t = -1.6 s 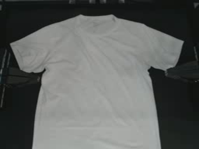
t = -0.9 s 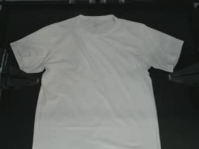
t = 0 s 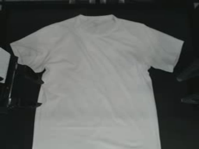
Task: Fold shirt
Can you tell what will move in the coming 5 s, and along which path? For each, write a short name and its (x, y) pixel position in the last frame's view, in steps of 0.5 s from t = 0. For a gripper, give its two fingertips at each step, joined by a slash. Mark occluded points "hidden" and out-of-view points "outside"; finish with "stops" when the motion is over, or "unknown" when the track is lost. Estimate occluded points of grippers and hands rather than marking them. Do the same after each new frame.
robot's left gripper: (44, 80)/(39, 107) (37, 92)/(36, 121) (40, 112)/(39, 141) (40, 129)/outside (40, 138)/outside (41, 145)/outside (41, 148)/outside (41, 146)/outside (42, 148)/outside outside outside
robot's right gripper: (178, 102)/(173, 77) (169, 120)/(168, 93) (165, 145)/(167, 118) outside/(159, 136) outside/(154, 142) outside/(150, 148) outside outside/(151, 148) outside/(151, 147) outside outside

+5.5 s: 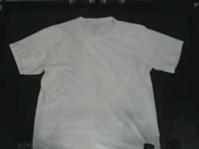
white T-shirt: (96, 86) (96, 86) (96, 83) (97, 65) (97, 60) (97, 56) (96, 51) (97, 50) (97, 49) stops
robot's left gripper: outside outside (29, 135)/(29, 136) (29, 92)/(30, 94) (31, 60)/(32, 62) (26, 36)/(27, 37) (25, 20)/(26, 21) (36, 11)/(37, 12) (43, 7)/(44, 8) (47, 15)/(48, 16) (48, 13)/(51, 19)
robot's right gripper: outside outside (165, 139)/(165, 137) (164, 97)/(165, 95) (162, 73)/(162, 71) (164, 43)/(165, 42) (164, 22)/(165, 20) (162, 10)/(163, 9) (158, 5)/(159, 4) (151, 13)/(152, 12) (147, 16)/(150, 14)

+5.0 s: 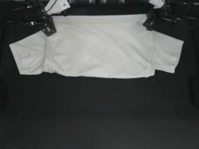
robot's left gripper: (48, 14)/(51, 19) (48, 4)/(59, 22) (42, 4)/(55, 23) (28, 23)/(43, 39) (20, 33)/(37, 47) (18, 39)/(35, 50) (18, 46)/(35, 57) (20, 48)/(36, 58) (23, 50)/(39, 60) stops
robot's right gripper: (148, 16)/(150, 14) (139, 18)/(153, 6) (144, 19)/(161, 8) (158, 33)/(175, 26) (165, 44)/(183, 39) (167, 48)/(186, 45) (165, 49)/(183, 48) (163, 52)/(181, 51) (164, 53)/(182, 53) (163, 55)/(181, 55) (162, 56)/(180, 56)

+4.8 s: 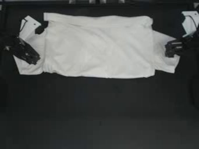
white T-shirt: (97, 48) (97, 48) (97, 48) (100, 47) (101, 46) stops
robot's left gripper: (24, 50)/(39, 60) (31, 55)/(34, 57) (33, 56)/(33, 56) (39, 46)/(40, 46) (56, 36)/(57, 37) (72, 31)/(72, 32) (84, 36)/(84, 36) (91, 42)/(91, 42) (93, 41)/(97, 47) (90, 34)/(101, 49) (69, 22)/(81, 38)
robot's right gripper: (162, 55)/(179, 55) (167, 57)/(175, 57) (167, 58)/(168, 58) (161, 48)/(162, 48) (152, 39)/(153, 39) (139, 31)/(140, 31) (123, 30)/(124, 30) (117, 35)/(118, 35) (116, 36)/(119, 35) (110, 36)/(124, 29) (115, 36)/(129, 29)

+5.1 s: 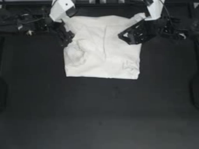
white T-shirt: (101, 46) (101, 46) (101, 46) (101, 46) (101, 46) (101, 46) (101, 46) (100, 46) (102, 50) (100, 64) (98, 79)
robot's left gripper: (67, 23)/(79, 40) (71, 39)/(77, 61) (72, 50)/(74, 71) (74, 52)/(74, 72) (77, 55)/(78, 75) (78, 59)/(79, 78) (78, 60)/(78, 80) (78, 68)/(78, 71) (75, 74)/(75, 75) (72, 90)/(72, 91) (70, 99)/(70, 101)
robot's right gripper: (116, 38)/(130, 30) (123, 58)/(132, 40) (127, 70)/(131, 50) (127, 74)/(130, 54) (127, 78)/(130, 60) (127, 83)/(130, 65) (127, 82)/(129, 64) (129, 74)/(129, 69) (129, 79)/(129, 78) (130, 88)/(130, 87) (133, 101)/(133, 100)

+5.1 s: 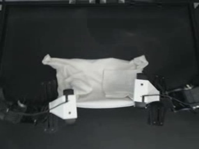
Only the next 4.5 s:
white T-shirt: (98, 82) (99, 84) (98, 81) (99, 78) (101, 75) (101, 73) (101, 73) stops
robot's left gripper: (69, 102)/(69, 103) (68, 99)/(68, 100) (68, 84)/(68, 85) (68, 68)/(68, 69) (68, 62)/(68, 63) (70, 61)/(71, 63) (68, 50)/(76, 69) (76, 43)/(82, 64) (87, 48)/(91, 70) (97, 51)/(99, 73)
robot's right gripper: (135, 103)/(135, 102) (135, 99)/(135, 97) (134, 84)/(135, 82) (135, 70)/(135, 69) (133, 60)/(134, 59) (132, 59)/(133, 58) (124, 64)/(134, 49) (124, 58)/(137, 46) (136, 58)/(152, 54) (139, 67)/(154, 67)

